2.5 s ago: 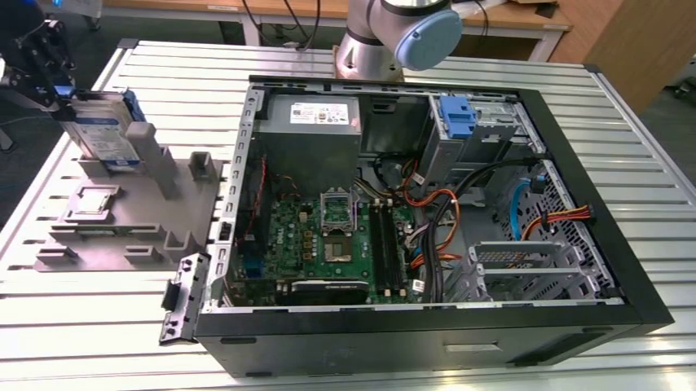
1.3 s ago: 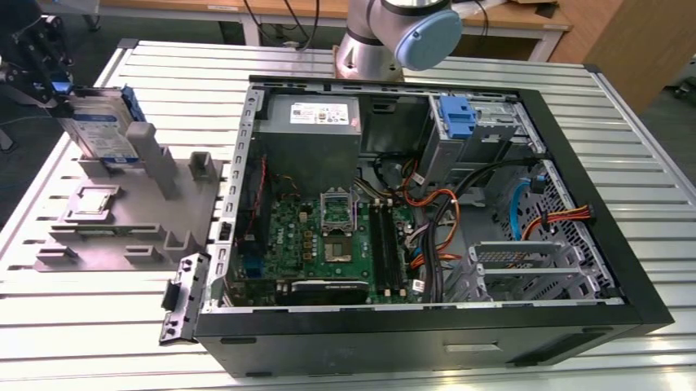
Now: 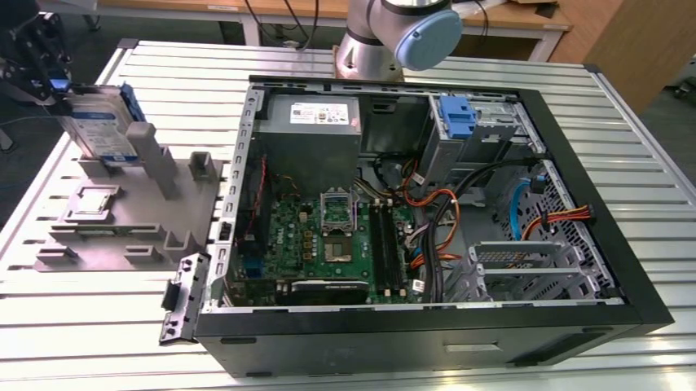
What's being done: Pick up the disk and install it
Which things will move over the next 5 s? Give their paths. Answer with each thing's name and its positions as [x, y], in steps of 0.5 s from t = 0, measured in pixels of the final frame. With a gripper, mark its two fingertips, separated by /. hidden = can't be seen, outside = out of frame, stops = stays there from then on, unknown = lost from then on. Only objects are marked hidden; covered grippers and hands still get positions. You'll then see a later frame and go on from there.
gripper: [70, 101]/[61, 114] [68, 99]/[60, 112] [68, 98]/[59, 111] [67, 97]/[59, 111] [67, 96]/[58, 110] [65, 95]/[57, 108] [64, 92]/[55, 106] stops

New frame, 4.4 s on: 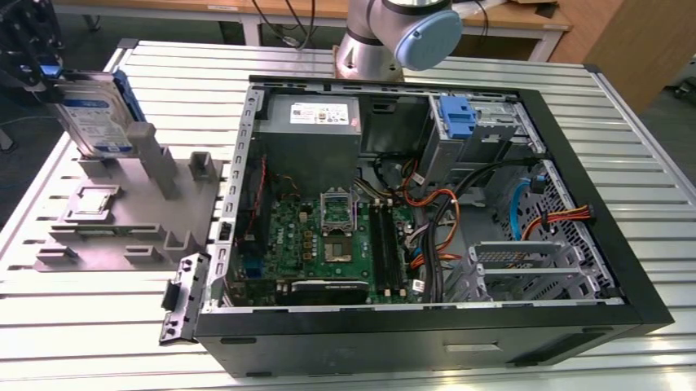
gripper: [62, 89]/[53, 102] [61, 88]/[52, 101] [61, 88]/[52, 101] [61, 87]/[51, 100] [60, 86]/[51, 100] [60, 86]/[51, 100] [59, 85]/[50, 98] [57, 82]/[48, 96] [56, 79]/[46, 93] stops

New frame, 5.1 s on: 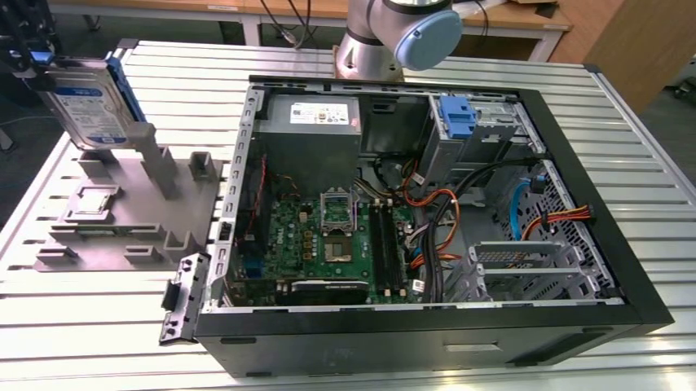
hard disk in blue caddy: [96, 103] [95, 101] [93, 99] [92, 96] [91, 93] [90, 91] [89, 89] stops
gripper: [54, 76]/[44, 90] [52, 74]/[43, 88] [50, 71]/[41, 85] [48, 68]/[38, 81] [46, 65]/[36, 78] [45, 62]/[34, 76] [43, 60]/[33, 73] [42, 58]/[31, 71] stops

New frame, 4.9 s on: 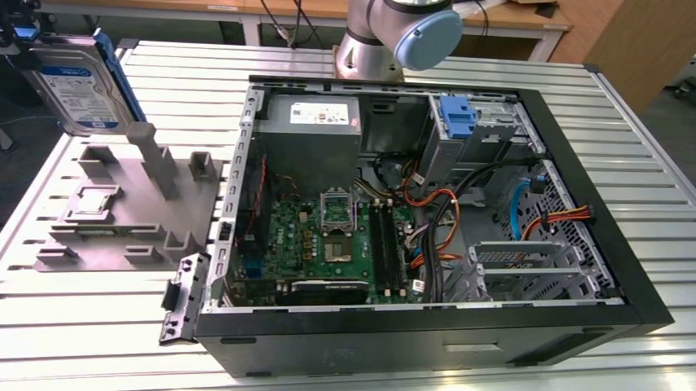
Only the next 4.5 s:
hard disk in blue caddy: [87, 85] [87, 84] [87, 83] [86, 81] [85, 80] [84, 79] [84, 77] [83, 74] stops
gripper: [40, 55]/[30, 69] [40, 55]/[29, 68] [39, 54]/[28, 67] [38, 52]/[27, 65] [37, 50]/[26, 63] [35, 48]/[24, 61] [34, 46]/[23, 59] [33, 44]/[21, 57] stops

